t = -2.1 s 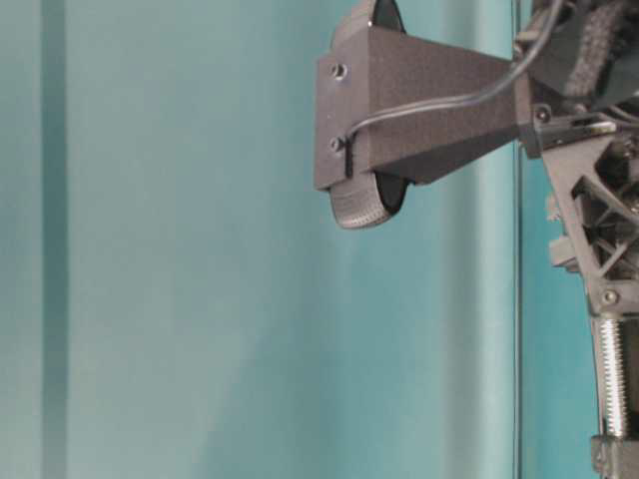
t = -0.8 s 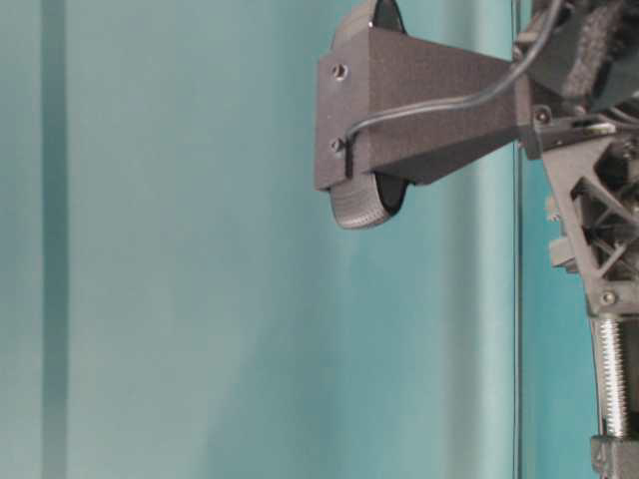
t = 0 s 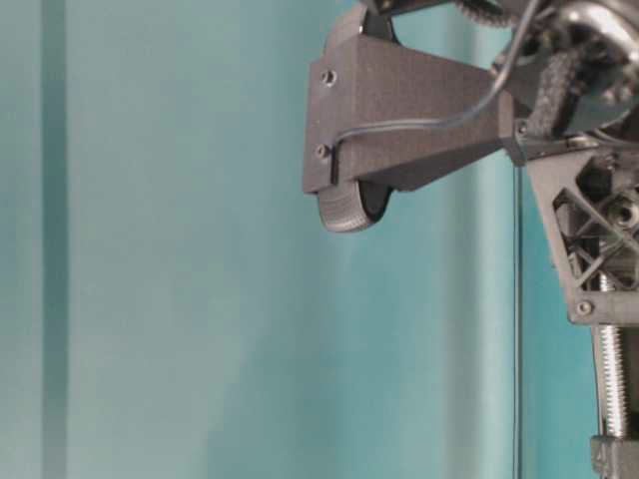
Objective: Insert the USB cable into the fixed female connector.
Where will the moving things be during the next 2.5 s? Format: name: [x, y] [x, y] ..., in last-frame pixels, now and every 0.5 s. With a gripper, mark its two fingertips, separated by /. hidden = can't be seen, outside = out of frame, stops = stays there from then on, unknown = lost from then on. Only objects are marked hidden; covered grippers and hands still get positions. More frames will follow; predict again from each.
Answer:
right gripper: [624, 209]/[624, 187] [623, 209]/[623, 187] [622, 207]/[622, 185] [622, 207]/[622, 184] [627, 222]/[627, 168] outside

